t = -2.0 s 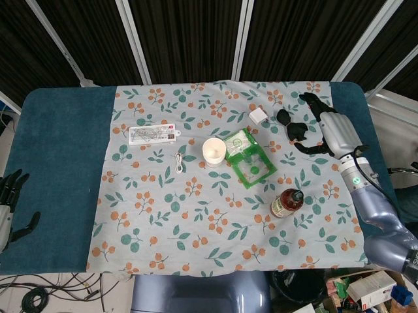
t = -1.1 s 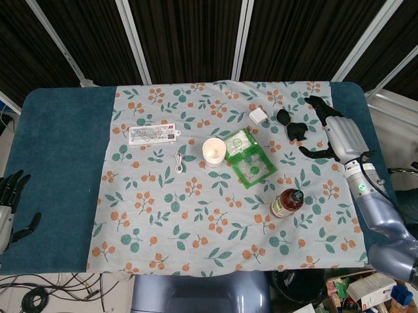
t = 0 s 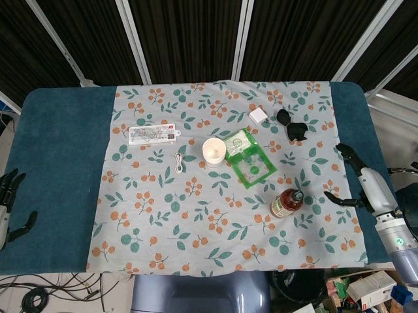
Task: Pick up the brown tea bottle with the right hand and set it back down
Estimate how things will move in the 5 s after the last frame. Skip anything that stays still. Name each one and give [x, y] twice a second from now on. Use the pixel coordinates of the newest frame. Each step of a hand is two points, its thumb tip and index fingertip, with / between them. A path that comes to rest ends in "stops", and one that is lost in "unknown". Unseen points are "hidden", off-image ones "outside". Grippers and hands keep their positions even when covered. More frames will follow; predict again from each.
brown tea bottle: [287, 203] [287, 203] [287, 203] [287, 203] [285, 202] [289, 185] [293, 162] [290, 151] [283, 143] [318, 138] [291, 156]
right robot hand: [324, 192]/[336, 146] [311, 215]/[323, 171] [292, 215]/[302, 173] [277, 212]/[285, 174] [273, 206]/[273, 186] [275, 192]/[275, 179] [286, 173]/[284, 147] [290, 164]/[281, 134] [263, 152]/[262, 138] [314, 139]/[287, 127] [274, 165]/[272, 153]

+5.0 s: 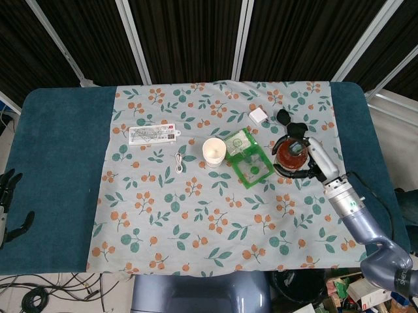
brown tea bottle: [291, 156] [310, 144] [309, 146] [313, 155] [289, 167] [273, 172] [270, 177] [270, 185] [270, 192] stops
right robot hand: [274, 165]/[272, 153] [308, 158]/[300, 127] [286, 155]/[287, 140] [299, 161]/[290, 147] [274, 173]/[272, 162] [259, 176]/[259, 167] [257, 179]/[257, 171] [258, 187]/[257, 175] [259, 195]/[261, 168] [275, 202]/[283, 161] [314, 215]/[319, 174]

